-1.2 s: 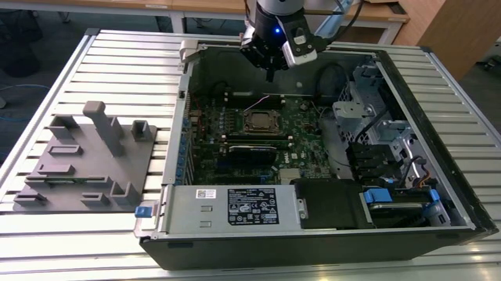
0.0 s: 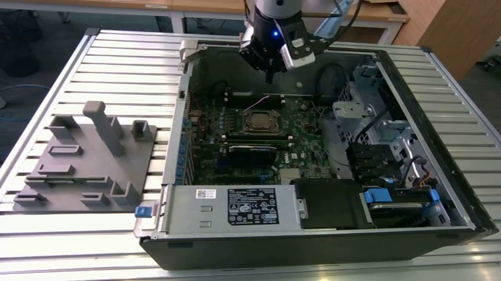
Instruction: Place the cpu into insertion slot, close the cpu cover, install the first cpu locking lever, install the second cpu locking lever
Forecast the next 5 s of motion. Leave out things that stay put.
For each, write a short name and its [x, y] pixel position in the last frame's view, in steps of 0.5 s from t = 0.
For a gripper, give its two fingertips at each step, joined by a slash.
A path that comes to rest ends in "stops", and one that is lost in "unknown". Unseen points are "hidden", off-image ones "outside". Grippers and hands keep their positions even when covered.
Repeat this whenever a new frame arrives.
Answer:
gripper: [269, 86]/[269, 86] [269, 87]/[269, 87] [268, 87]/[268, 87] [265, 88]/[265, 88] [265, 90]/[265, 90] [265, 91]/[264, 91] [263, 92]/[263, 92] stops

